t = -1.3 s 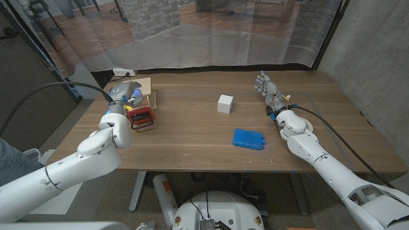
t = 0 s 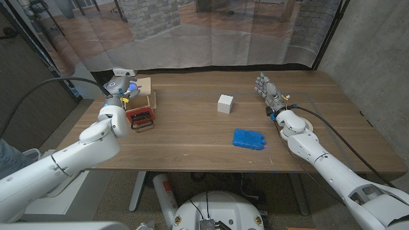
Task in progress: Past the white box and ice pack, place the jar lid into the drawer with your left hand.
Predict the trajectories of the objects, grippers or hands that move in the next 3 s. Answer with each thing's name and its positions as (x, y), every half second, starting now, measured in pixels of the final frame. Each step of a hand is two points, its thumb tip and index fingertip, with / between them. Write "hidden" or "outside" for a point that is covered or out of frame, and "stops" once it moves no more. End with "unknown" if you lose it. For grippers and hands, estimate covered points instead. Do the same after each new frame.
blue jar lid: (131, 87) (132, 88) (136, 90) (138, 92) hidden hidden hidden
left robot hand: (138, 90)/(136, 79) (140, 91)/(138, 80) (143, 93)/(141, 83) (146, 96)/(144, 85) (149, 98)/(143, 84) stops

